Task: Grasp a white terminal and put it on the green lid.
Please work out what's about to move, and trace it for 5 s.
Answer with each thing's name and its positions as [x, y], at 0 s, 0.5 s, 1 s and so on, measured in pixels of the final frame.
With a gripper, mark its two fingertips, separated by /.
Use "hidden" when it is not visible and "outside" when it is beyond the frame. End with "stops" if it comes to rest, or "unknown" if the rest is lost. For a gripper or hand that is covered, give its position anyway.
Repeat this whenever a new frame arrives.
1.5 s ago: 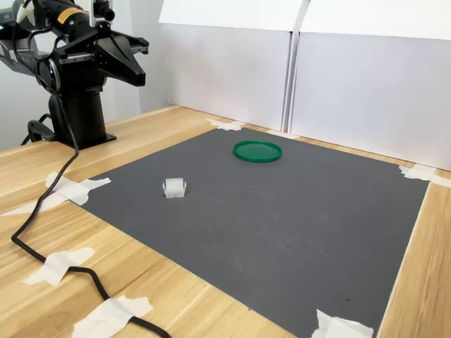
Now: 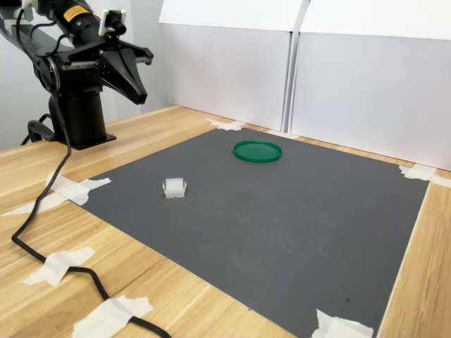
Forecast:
gripper: [142, 102]/[142, 102] [149, 74]/[149, 74] [136, 92]/[136, 92] [152, 92]/[150, 93] [156, 76]/[142, 84] [155, 102]/[144, 117] [165, 118]/[161, 134] [168, 139]/[166, 157] [169, 152]/[174, 171] [172, 172]/[174, 196] [174, 180]/[175, 202]

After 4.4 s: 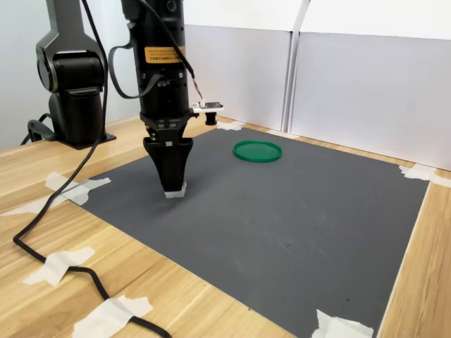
white terminal: [174, 188] hidden [174, 188] [176, 177] [195, 127] [235, 94] [250, 123] [257, 138] [257, 142] stops
gripper: [170, 169]/[173, 192] [173, 179]/[175, 202] [175, 185]/[174, 196] [171, 186]/[170, 189] [194, 122]/[193, 125] [233, 91]/[236, 92] [247, 121]/[250, 123] [256, 139]/[259, 141] [251, 125]/[266, 135] [260, 38]/[263, 37] [202, 1]/[202, 1]

